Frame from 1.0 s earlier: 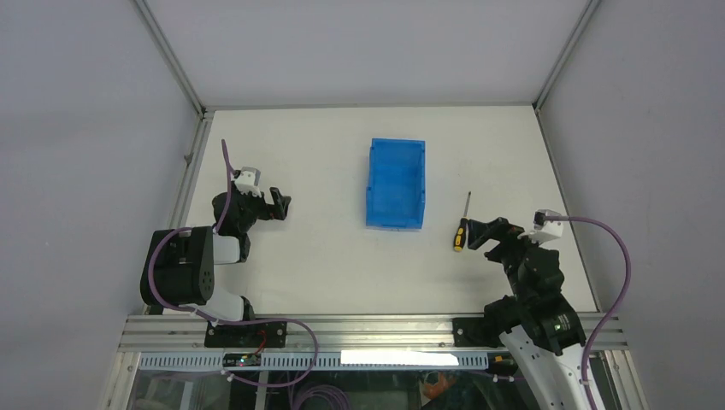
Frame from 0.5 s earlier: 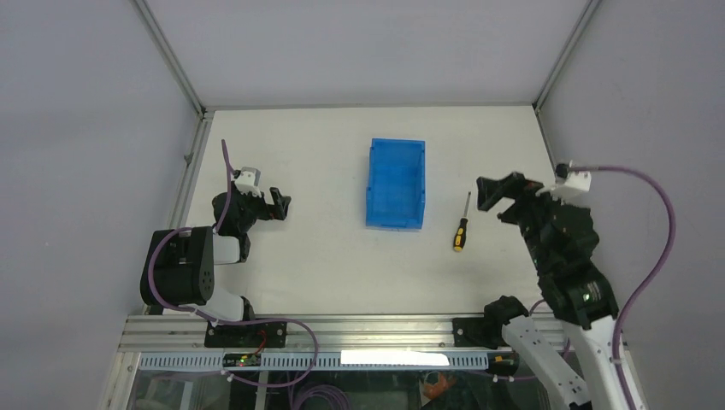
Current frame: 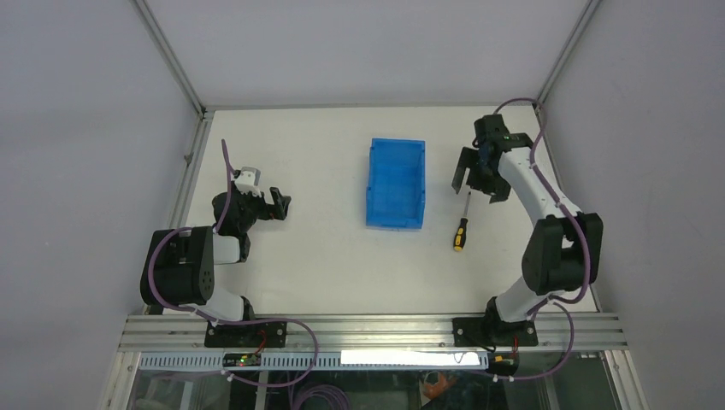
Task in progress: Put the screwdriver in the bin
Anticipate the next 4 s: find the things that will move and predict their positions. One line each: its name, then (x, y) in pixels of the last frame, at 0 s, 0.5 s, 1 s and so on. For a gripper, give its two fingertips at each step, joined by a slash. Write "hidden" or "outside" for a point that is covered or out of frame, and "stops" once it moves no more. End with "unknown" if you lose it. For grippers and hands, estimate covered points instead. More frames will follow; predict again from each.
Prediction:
screwdriver with yellow and black handle: (462, 223) (463, 221) (469, 176) (435, 156) (399, 173) (393, 188) (395, 194) stops
robot's right gripper: (459, 190)/(490, 199) (459, 229)/(464, 231) (469, 181)/(473, 182) (429, 162)/(434, 163) (395, 177)/(400, 178) (391, 203)/(395, 202) (386, 196)/(402, 195) (404, 161)/(440, 160) (462, 216)/(496, 224)

